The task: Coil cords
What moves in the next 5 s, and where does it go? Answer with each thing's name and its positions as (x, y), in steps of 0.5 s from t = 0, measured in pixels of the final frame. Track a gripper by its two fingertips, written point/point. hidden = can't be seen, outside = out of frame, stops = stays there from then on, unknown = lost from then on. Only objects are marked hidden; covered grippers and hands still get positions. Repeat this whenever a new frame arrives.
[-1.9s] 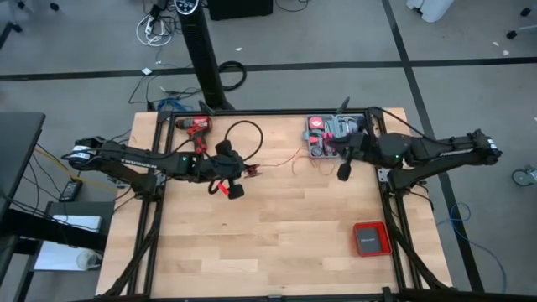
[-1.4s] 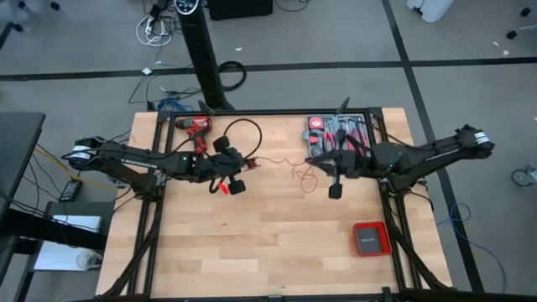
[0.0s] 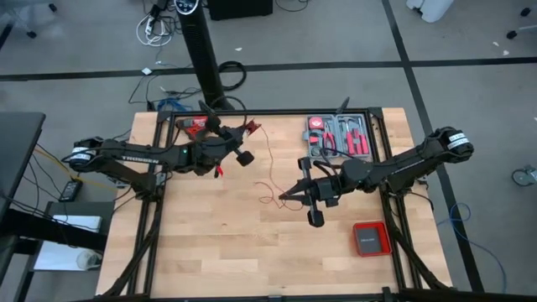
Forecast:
spool of red wire: (252, 128) (254, 120) (257, 112) (265, 115) (272, 122) (274, 130) (274, 132) (274, 131) stops
robot's left gripper: (246, 126)/(246, 126) (247, 118)/(247, 118) (249, 113)/(249, 113) (260, 117)/(260, 117) (263, 120)/(263, 120) (266, 128)/(266, 128) (266, 130)/(266, 130) (266, 129)/(266, 129) (264, 126)/(264, 126) (261, 123)/(261, 123) (265, 125)/(265, 125)
robot's right gripper: (280, 197)/(280, 197) (270, 210)/(270, 210) (265, 217)/(265, 217) (262, 199)/(261, 196) (279, 195)/(278, 189) (287, 179)/(286, 172) (282, 174)/(282, 167) (278, 167)/(279, 160) (279, 154)/(280, 147) (272, 154)/(274, 150) (273, 151)/(273, 151)

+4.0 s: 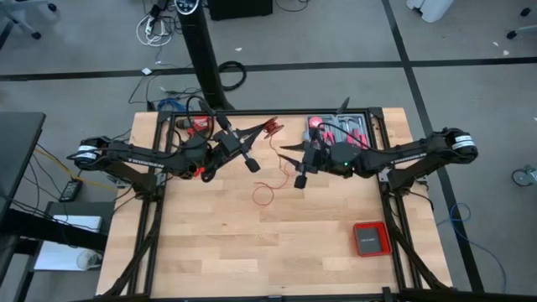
spool of red wire: (272, 128) (273, 127) (274, 127) (278, 128) (284, 133) (283, 134) (282, 134) (281, 135) (281, 135) (280, 136) (274, 135)
robot's left gripper: (264, 126)/(264, 126) (261, 123)/(261, 123) (265, 125)/(265, 125) (270, 128)/(270, 128) (276, 133)/(276, 133) (275, 133)/(275, 133) (275, 134)/(275, 134) (274, 133)/(274, 134) (274, 133)/(274, 133) (273, 135)/(273, 135) (269, 137)/(269, 137)
robot's right gripper: (279, 154)/(280, 147) (272, 154)/(274, 150) (273, 151)/(273, 151) (273, 151)/(273, 151) (279, 143)/(279, 143) (289, 136)/(289, 136) (298, 129)/(298, 129) (286, 144)/(286, 143) (278, 152)/(278, 150) (283, 166)/(284, 163) (289, 161)/(291, 157)

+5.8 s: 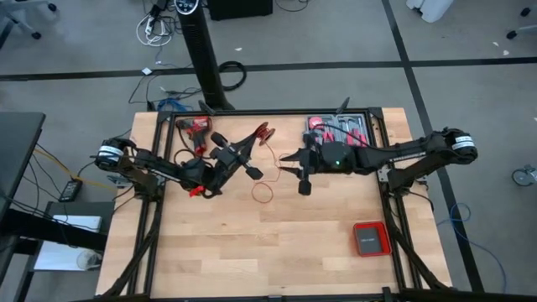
spool of red wire: (264, 133) (265, 134) (265, 134) (266, 134) (266, 135) (267, 135) (267, 136) (267, 136) (268, 138) (270, 140) (274, 144)
robot's left gripper: (257, 135)/(257, 135) (256, 134)/(256, 134) (256, 135)/(256, 135) (257, 135)/(257, 135) (258, 136)/(258, 136) (259, 137)/(259, 137) (259, 136)/(259, 136) (258, 135)/(258, 135) (263, 141)/(263, 141) (266, 143)/(266, 143) (267, 144)/(267, 144)
robot's right gripper: (280, 168)/(280, 161) (275, 167)/(276, 161) (273, 164)/(274, 158) (275, 161)/(276, 156) (274, 159)/(274, 159) (274, 160)/(274, 160) (271, 161)/(271, 161) (262, 158)/(262, 158) (268, 155)/(268, 155) (269, 157)/(269, 157) (286, 148)/(286, 148)

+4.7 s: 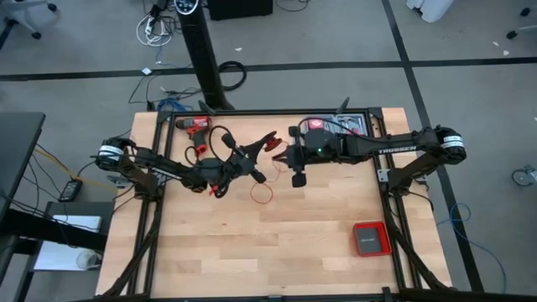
spool of red wire: (271, 141) (275, 144) (272, 140) (270, 139) (269, 140) (268, 141) (268, 141) (268, 142) (267, 140) (262, 133) (267, 134)
thin red wire: (269, 174) (277, 174) (279, 172) (280, 168) (283, 155) (286, 145) (286, 145) (286, 145) (285, 147) (280, 160) (272, 173)
robot's left gripper: (265, 141)/(265, 141) (268, 144)/(268, 144) (264, 139)/(264, 139) (262, 138)/(262, 138) (264, 144)/(264, 144) (260, 141)/(260, 141) (261, 142)/(261, 142) (258, 139)/(258, 139) (259, 141)/(259, 141) (254, 133)/(255, 133) (260, 134)/(260, 134)
robot's right gripper: (273, 158)/(273, 158) (289, 143)/(289, 143) (295, 150)/(295, 150) (296, 145)/(296, 145) (300, 125)/(300, 125) (309, 120)/(309, 120) (306, 129)/(306, 129) (312, 125)/(312, 125) (306, 123)/(306, 123) (287, 152)/(287, 152) (269, 163)/(269, 163)

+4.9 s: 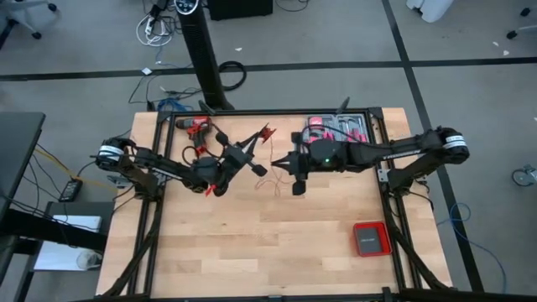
thin red wire: (273, 174) (271, 169) (272, 170) (278, 171) (281, 171) (285, 169) (282, 169) (280, 170) stops
robot's left gripper: (259, 134)/(259, 134) (263, 135)/(263, 135) (263, 135)/(263, 135) (263, 136)/(263, 136) (258, 134)/(258, 134) (262, 136)/(262, 136) (263, 136)/(263, 136) (265, 136)/(265, 136) (267, 130)/(267, 130) stops
robot's right gripper: (272, 164)/(272, 164) (267, 154)/(267, 154) (263, 161)/(263, 160) (263, 168)/(263, 163) (276, 160)/(276, 154) (282, 152)/(283, 147) (288, 148)/(289, 143) (284, 148)/(285, 143) (274, 153)/(275, 148) (269, 156)/(269, 151) (273, 154)/(274, 149)

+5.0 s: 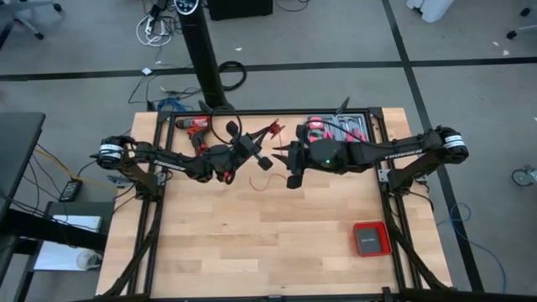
robot's right gripper: (273, 154)/(273, 149) (280, 158)/(280, 153) (288, 154)/(288, 149) (289, 149)/(289, 144) (291, 145)/(291, 141) (292, 139)/(292, 139) (278, 141)/(278, 141) (265, 147)/(265, 147) (268, 148)/(269, 144) (271, 154)/(271, 151) (282, 157)/(282, 155)

